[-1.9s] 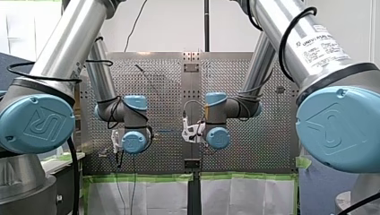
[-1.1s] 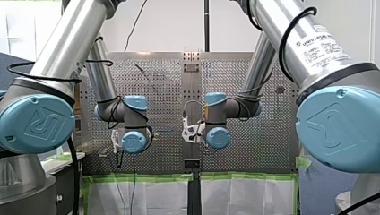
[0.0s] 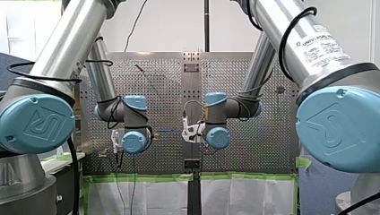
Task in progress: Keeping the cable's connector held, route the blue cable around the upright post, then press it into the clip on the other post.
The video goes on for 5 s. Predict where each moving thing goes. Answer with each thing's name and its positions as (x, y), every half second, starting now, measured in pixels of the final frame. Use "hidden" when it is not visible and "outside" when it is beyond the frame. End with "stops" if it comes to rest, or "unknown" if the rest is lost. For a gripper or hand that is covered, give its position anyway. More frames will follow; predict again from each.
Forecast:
blue cable: (135, 159) (135, 159) (135, 160) (134, 163) (133, 165) (135, 162) (135, 152) (136, 140) (137, 128) (128, 119) (122, 115)
robot's left gripper: (149, 131) (149, 131) (149, 131) (146, 138) (145, 141) (148, 136) (147, 122) (148, 96) (144, 72) (136, 47) (135, 39)
robot's right gripper: (204, 127) (204, 127) (203, 146) (204, 153) (204, 154) (209, 146) (199, 123) (191, 92) (189, 67) (188, 69) (184, 57)

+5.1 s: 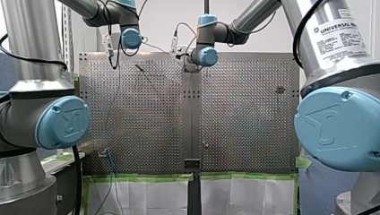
blue cable: (121, 114) (125, 114) (119, 119) (120, 122) (120, 127) (122, 130) (126, 134) (133, 137) (138, 137) (142, 137) (144, 137)
robot's left gripper: (133, 39) (129, 46) (122, 56) (125, 67) (127, 72) (129, 74) (131, 82) (135, 93) stops
robot's right gripper: (183, 53) (182, 45) (180, 55) (179, 63) (177, 75) (176, 85) (177, 99) (180, 121) (183, 140) (187, 153) (194, 174)

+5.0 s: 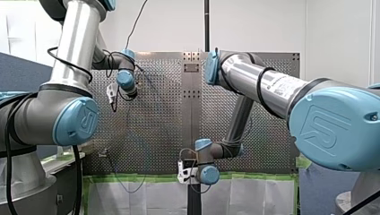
robot's left gripper: (135, 93) (135, 93) (135, 93) (134, 93) (135, 94) (136, 95) (134, 97) (129, 95) (119, 100) (122, 94) (126, 89)
robot's right gripper: (194, 174) (205, 190) (211, 186) (219, 167) (223, 159) (228, 169) stops

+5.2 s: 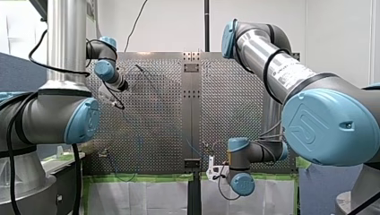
robot's left gripper: (125, 86) (126, 78) (122, 65) (119, 63) (134, 56) (141, 54) (136, 62) (135, 59) (134, 60) (132, 61) (139, 60)

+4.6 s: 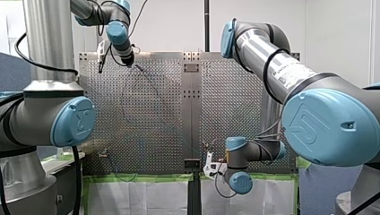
robot's left gripper: (132, 61) (144, 59) (160, 60) (164, 76) (159, 81) (159, 81) (159, 86) (156, 86) (157, 98) (157, 99) (158, 112)

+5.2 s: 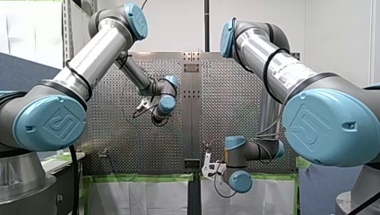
robot's left gripper: (160, 119) (166, 130) (173, 142) (175, 156) (179, 167) (185, 169) (189, 169) (192, 169) (194, 168) (194, 165) (195, 156)
robot's right gripper: (220, 167) (220, 167) (220, 167) (220, 167) (222, 167) (223, 167) (225, 168) (229, 169) (230, 169) (231, 169) (234, 158)

